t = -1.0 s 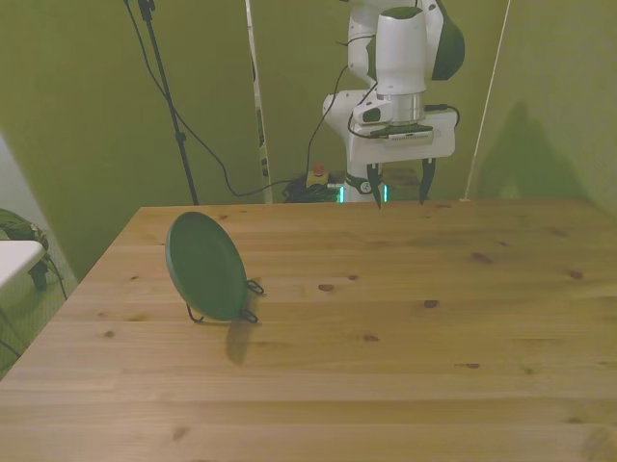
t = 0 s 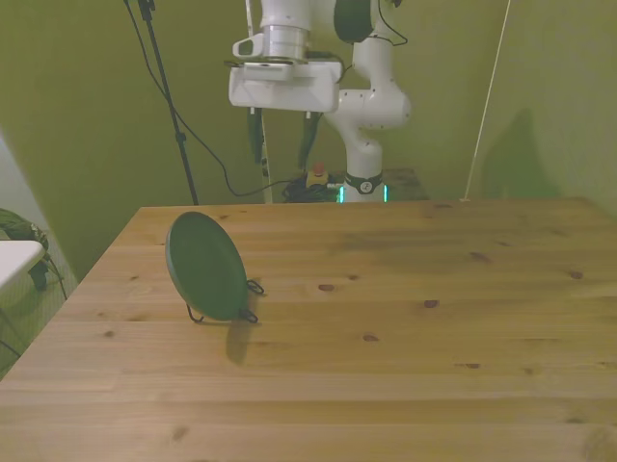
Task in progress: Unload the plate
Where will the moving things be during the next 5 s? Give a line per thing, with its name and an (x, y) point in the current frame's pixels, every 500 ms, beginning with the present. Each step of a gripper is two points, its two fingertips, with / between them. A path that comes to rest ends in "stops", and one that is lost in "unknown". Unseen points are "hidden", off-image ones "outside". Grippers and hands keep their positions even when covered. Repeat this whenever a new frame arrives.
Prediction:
green plate: (206, 267) (206, 267) (206, 267) (206, 267) (206, 267) (206, 267) (206, 267) (206, 267) (211, 263) (225, 250) (283, 258)
black wire plate stand: (216, 289) (216, 289) (216, 289) (216, 289) (216, 289) (216, 289) (216, 289) (216, 289) (228, 289) (234, 291) (234, 291)
gripper: (247, 158)/(285, 163) (194, 163)/(232, 170) (197, 175)/(238, 188) (162, 177)/(202, 196) (156, 199)/(197, 220) (153, 209)/(195, 229) (153, 213)/(195, 232) (163, 219)/(187, 230) (173, 224)/(176, 225) (174, 214)/(174, 214) (234, 204)/(234, 204)

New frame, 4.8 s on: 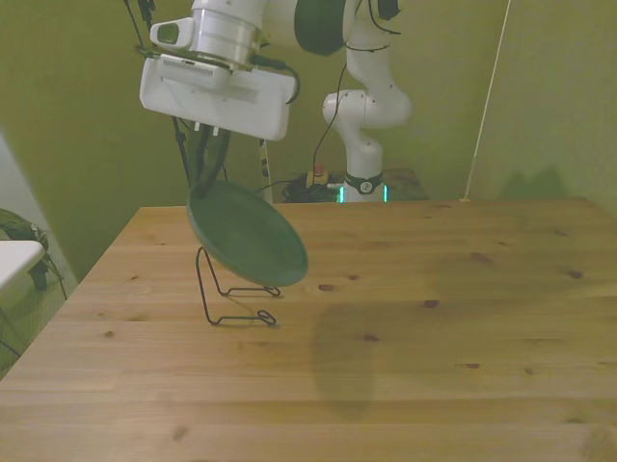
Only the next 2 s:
green plate: (248, 234) (353, 309) (358, 351) (358, 367) (356, 370)
gripper: (205, 193)/(205, 193) (295, 281)/(295, 281) (306, 333)/(306, 333) (297, 333)/(302, 334) (293, 268)/(315, 268)

